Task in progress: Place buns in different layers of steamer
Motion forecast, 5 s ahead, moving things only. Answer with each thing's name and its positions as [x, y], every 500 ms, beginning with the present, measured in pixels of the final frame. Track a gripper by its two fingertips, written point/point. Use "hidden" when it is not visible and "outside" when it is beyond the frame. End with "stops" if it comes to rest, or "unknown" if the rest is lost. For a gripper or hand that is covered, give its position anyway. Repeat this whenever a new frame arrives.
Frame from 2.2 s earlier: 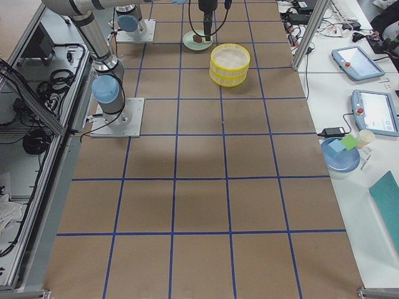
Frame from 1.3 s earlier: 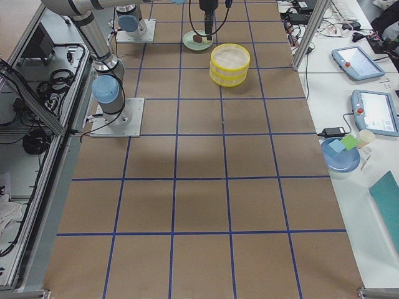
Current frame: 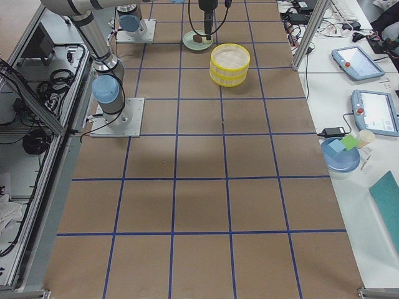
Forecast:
yellow upper steamer layer: [230, 60] [230, 60] [230, 60] [230, 60] [231, 60] [232, 60] [229, 56] [221, 45] [212, 32] [204, 22] [204, 26]
white bun: [207, 39] [207, 39] [207, 39] [207, 39] hidden hidden hidden hidden hidden [233, 29] [236, 41]
robot's left gripper: outside outside/[210, 4] [207, 9]/[211, 16] [206, 21]/[209, 27] [205, 30]/[209, 36] [205, 36]/[209, 41] [205, 40]/[208, 44] [209, 39]/[210, 40] [222, 27]/[222, 28] [234, 32]/[234, 32] [237, 43]/[237, 43]
robot's right gripper: [211, 29]/[209, 40] [210, 29]/[209, 41] [220, 36]/[219, 47] [231, 55]/[231, 66] [232, 66]/[230, 76] [232, 72]/[231, 76] [231, 72]/[230, 73] [223, 61]/[222, 62] [211, 41]/[210, 42] [203, 36]/[203, 37] [204, 39]/[203, 40]

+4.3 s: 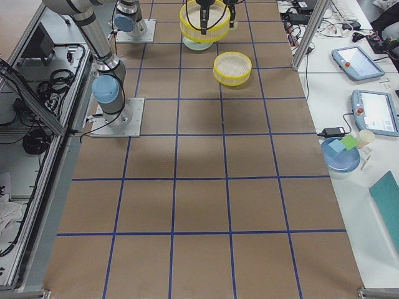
yellow upper steamer layer: [204, 21] [204, 25] [204, 27] [203, 28] [208, 30] [214, 33] [224, 40] [230, 48] [232, 56] [233, 60] [233, 60]
white bun: [232, 26] [235, 37] [237, 47] [236, 55] [235, 59] [235, 64] hidden hidden hidden hidden hidden
robot's left gripper: [231, 29]/[231, 30] [236, 39]/[236, 39] [237, 51]/[238, 51] [235, 56]/[236, 57] [236, 53]/[237, 54] [236, 46]/[237, 48] [231, 31]/[231, 36] [221, 24]/[218, 30] [207, 26]/[203, 32] [199, 29]/[195, 34] [199, 33]/[195, 38]
robot's right gripper: [204, 34]/[204, 35] [203, 38]/[203, 39] [204, 40]/[204, 41] [202, 41]/[202, 42] [202, 41]/[202, 42] [213, 46]/[213, 48] [227, 52]/[227, 53] [230, 60]/[230, 61] [232, 68]/[232, 69] [233, 72]/[233, 73] [234, 72]/[234, 73]

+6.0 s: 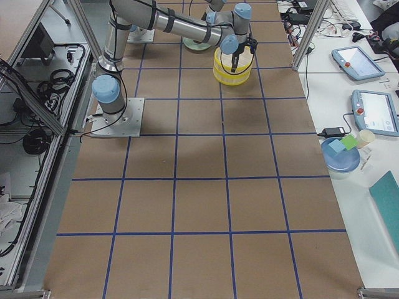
yellow upper steamer layer: [233, 60] [229, 59] [226, 58] [224, 56] [224, 57] stops
yellow lower steamer layer: [232, 69] [228, 69] [224, 69] stops
brown bun: [198, 39] hidden hidden hidden hidden hidden hidden hidden hidden [220, 4] [223, 13]
robot's left gripper: [198, 39]/[195, 43] [202, 36]/[201, 38] [212, 26]/[211, 27] [218, 18]/[218, 19] [221, 11]/[220, 12] [220, 2]/[220, 2] [219, 1]/[219, 2] [218, 1]/[218, 1] [217, 1]/[216, 2] [220, 5]/[220, 6] [226, 11]/[226, 11]
robot's right gripper: [233, 72]/[233, 73] [231, 72]/[231, 73] [225, 69]/[225, 70] [223, 68]/[223, 69] [227, 69]/[227, 70] [226, 71]/[226, 72] [225, 71]/[225, 72] [225, 52]/[225, 60] [212, 27]/[211, 37] [204, 24]/[203, 34] [203, 24]/[202, 34]

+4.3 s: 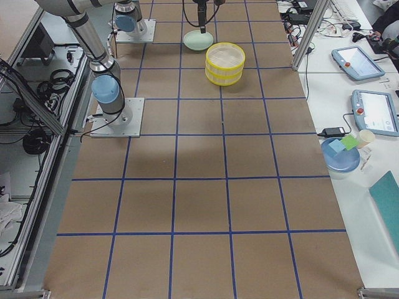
brown bun: [219, 1] [222, 10] [226, 19] [228, 28] [226, 38] [223, 47] [221, 55] stops
robot's left gripper: [218, 4]/[218, 5] [225, 9]/[225, 10] [226, 17]/[227, 17] [227, 33]/[228, 33] [227, 43]/[227, 44] [228, 41]/[230, 44] [228, 37]/[230, 41] [225, 25]/[225, 30] [219, 5]/[217, 13] outside outside

